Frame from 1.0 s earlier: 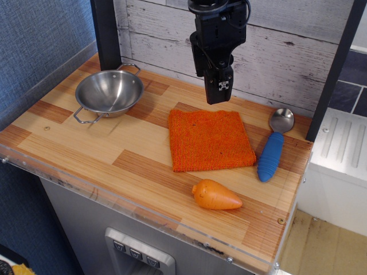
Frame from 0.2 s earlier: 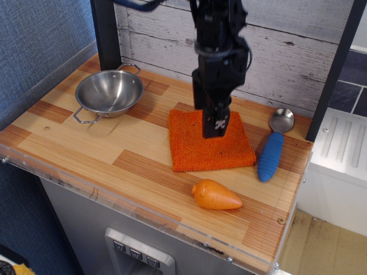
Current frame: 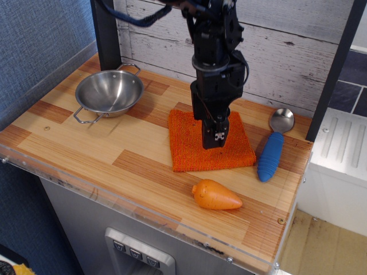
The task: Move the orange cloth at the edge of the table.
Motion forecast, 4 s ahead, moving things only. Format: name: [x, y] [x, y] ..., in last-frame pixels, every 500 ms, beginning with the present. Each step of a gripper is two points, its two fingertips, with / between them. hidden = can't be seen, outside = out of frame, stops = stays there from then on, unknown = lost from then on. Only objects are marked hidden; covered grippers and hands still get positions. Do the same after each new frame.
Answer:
orange cloth: [210, 141] [210, 141] [203, 141] [175, 139] [136, 144] [125, 153] [114, 162] [116, 160] [118, 159]
black robot gripper: [214, 147]/[200, 119] [212, 157]/[199, 129] [204, 159]/[190, 131] [177, 156]/[162, 129] [140, 162]/[123, 135] [127, 174]/[110, 147] [114, 187]/[97, 159] [123, 156]/[103, 129] [132, 125]/[110, 100]

